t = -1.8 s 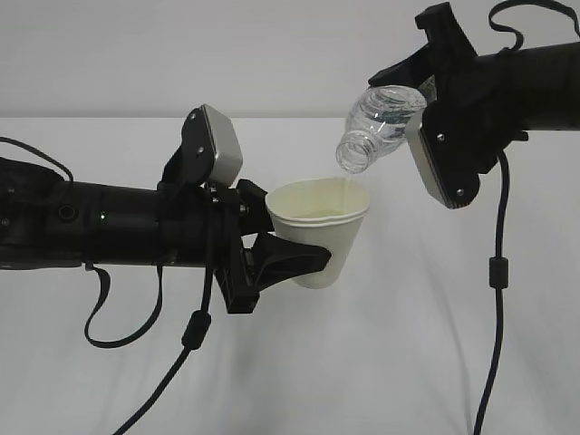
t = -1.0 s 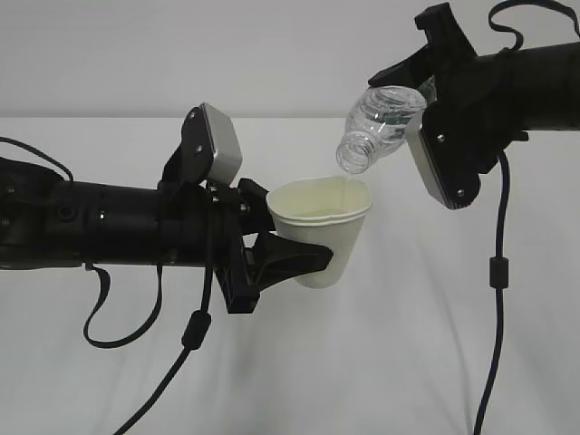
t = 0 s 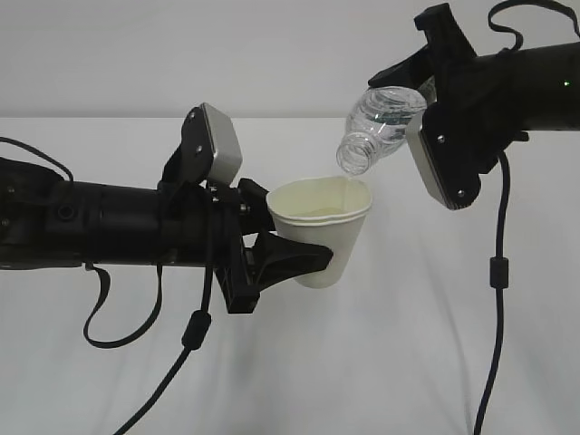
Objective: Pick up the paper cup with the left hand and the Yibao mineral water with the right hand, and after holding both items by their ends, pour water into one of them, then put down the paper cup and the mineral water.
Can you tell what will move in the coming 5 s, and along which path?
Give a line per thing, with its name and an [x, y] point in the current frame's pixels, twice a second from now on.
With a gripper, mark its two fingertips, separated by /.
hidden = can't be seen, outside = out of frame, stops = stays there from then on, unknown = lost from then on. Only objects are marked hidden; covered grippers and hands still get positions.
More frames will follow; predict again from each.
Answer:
white paper cup: [320, 230] [320, 231] [320, 231] [320, 233] [321, 235] [322, 235] [323, 235] [323, 235] [323, 235] [321, 229] [317, 213]
robot's left gripper: [313, 226]/[327, 257] [313, 226]/[327, 257] [313, 226]/[327, 257] [314, 229]/[327, 260] [314, 230]/[327, 262] [316, 230]/[329, 262] [317, 230]/[330, 263] [317, 230]/[330, 263] [317, 230]/[330, 263] [317, 227]/[330, 258] [311, 210]/[327, 240]

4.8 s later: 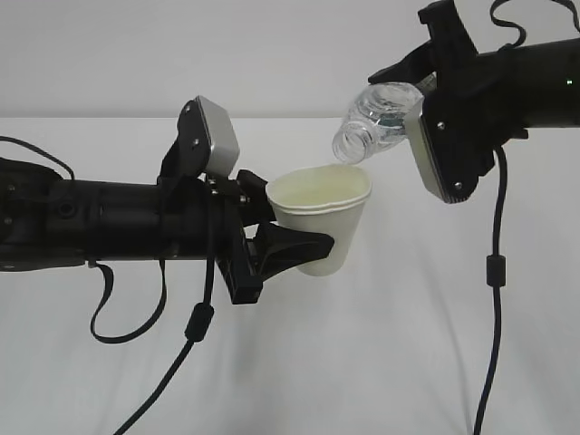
white paper cup: [319, 217] [313, 205] [307, 199] [302, 193] [300, 188] [303, 184] [304, 180] [304, 177] stops
clear water bottle with green label: [393, 113] [388, 104] [387, 77] [386, 50] [389, 34] [394, 46] [404, 55] [418, 63] [429, 73] [427, 96] [425, 119]
robot's left gripper: [314, 215]/[329, 245] [307, 203]/[325, 231] [298, 196]/[317, 222] [286, 179]/[314, 209] [292, 180]/[313, 202] [296, 174]/[316, 198] [297, 172]/[317, 197] [296, 168]/[317, 191] stops
robot's right gripper: [388, 120]/[374, 79] [371, 123]/[365, 77] [366, 108]/[372, 60] [368, 77]/[387, 34] [375, 64]/[400, 25] [378, 77]/[404, 43] [391, 69]/[421, 43] [398, 80]/[429, 59] [412, 94]/[443, 79] [404, 120]/[434, 106] [400, 140]/[429, 127]

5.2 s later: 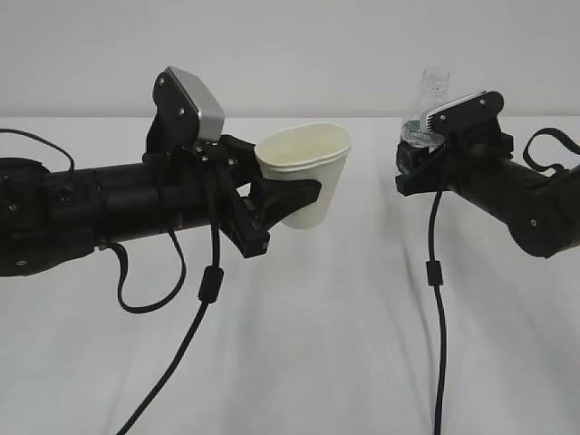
clear water bottle with green label: [424, 130] [425, 141] [426, 151] [425, 154] [424, 156] [424, 157] [425, 157] [427, 158] [432, 169] [432, 174] [432, 174]
robot's right gripper: [401, 151]/[429, 139] [402, 154]/[430, 142] [402, 169]/[430, 158] [401, 178]/[428, 167] [401, 178]/[428, 168] [401, 177]/[428, 167] [401, 174]/[429, 168] [400, 174]/[430, 168] [405, 188]/[440, 182] [402, 183]/[442, 175] [407, 192]/[448, 184]

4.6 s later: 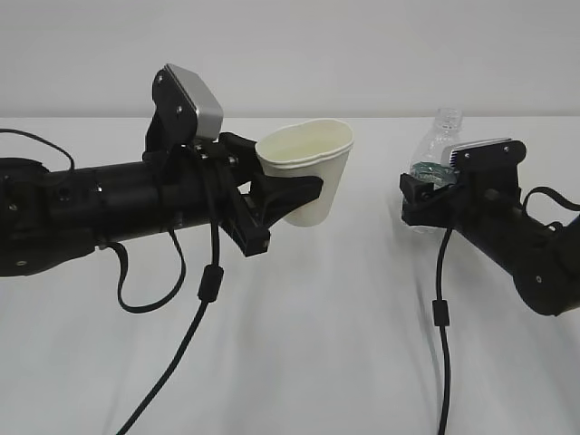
white paper cup: [304, 170] [304, 170] [304, 169] [304, 166] [299, 161] [278, 152] [238, 137] [200, 123] [167, 115] [155, 126] [144, 136]
robot's left gripper: [299, 162]/[319, 185] [299, 162]/[319, 185] [299, 162]/[319, 184] [299, 160]/[319, 182] [295, 155]/[316, 176] [273, 146]/[295, 164] [229, 130]/[252, 144] [193, 118]/[216, 130] [161, 110]/[185, 120] [152, 132]/[175, 140] [137, 132]/[161, 139]
robot's right gripper: [402, 183]/[441, 176] [409, 189]/[450, 181] [431, 181]/[476, 172] [457, 182]/[507, 172] [464, 170]/[516, 159] [464, 171]/[515, 161] [463, 174]/[514, 163] [463, 177]/[513, 166] [462, 177]/[513, 166] [457, 179]/[508, 167] [456, 180]/[506, 167]

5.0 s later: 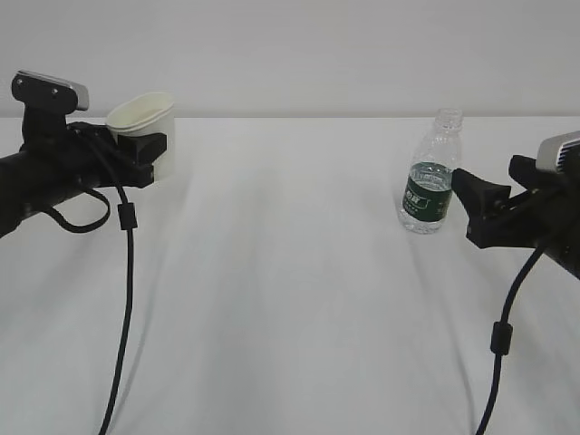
white paper cup: [144, 136] [142, 153] [131, 166] [126, 173] [125, 182] [126, 187] stops
robot's left gripper: [137, 132]/[161, 139] [135, 150]/[158, 156] [125, 164]/[148, 168] [116, 171]/[140, 173] [119, 188]/[142, 191] [118, 190]/[141, 192] [122, 192]/[144, 194] [121, 191]/[147, 195] [120, 198]/[151, 202] [118, 198]/[152, 204] [106, 195]/[143, 201]
robot's right gripper: [456, 180]/[506, 167] [455, 180]/[505, 167] [455, 181]/[505, 168] [454, 185]/[504, 172] [453, 189]/[502, 176] [452, 190]/[501, 177] [451, 192]/[499, 179] [450, 192]/[499, 179] [450, 197]/[498, 184] stops

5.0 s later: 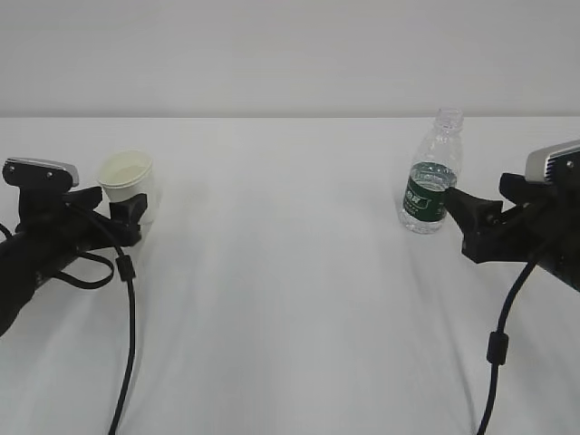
robot's left gripper: [106, 195]/[143, 201] [92, 196]/[130, 202] [74, 162]/[115, 169] [35, 92]/[83, 100] outside/[31, 45] outside outside outside outside stops
robot's right gripper: [447, 199]/[495, 185] [443, 200]/[490, 187] [448, 181]/[497, 167] [466, 158]/[518, 143] [510, 125]/[570, 109] [574, 99]/outside outside outside outside outside outside

